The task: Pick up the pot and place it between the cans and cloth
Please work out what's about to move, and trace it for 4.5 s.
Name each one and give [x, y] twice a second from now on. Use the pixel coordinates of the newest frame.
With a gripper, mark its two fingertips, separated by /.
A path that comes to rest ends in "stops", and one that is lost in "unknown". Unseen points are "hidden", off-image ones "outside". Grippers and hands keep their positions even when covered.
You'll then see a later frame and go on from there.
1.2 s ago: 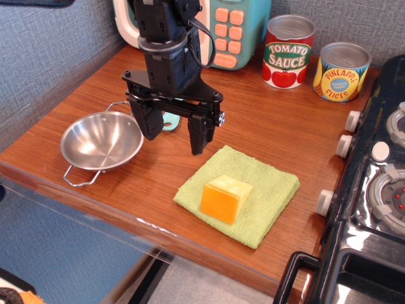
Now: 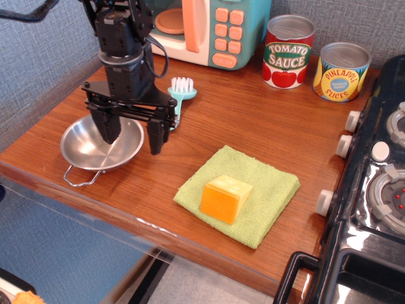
small steel pot: [102, 143] [102, 143] [102, 143] [97, 145] [127, 119] [204, 103] [241, 105] [263, 110] [276, 112] [277, 112]
black robot gripper: [111, 143]/[156, 154] [113, 152]/[152, 160] [116, 162]/[148, 167] [120, 151]/[138, 155] [154, 119]/[167, 123] [232, 105]/[243, 110] [266, 112]/[281, 117] [284, 120]/[303, 124] [283, 117]/[312, 124] [254, 98]/[302, 110]

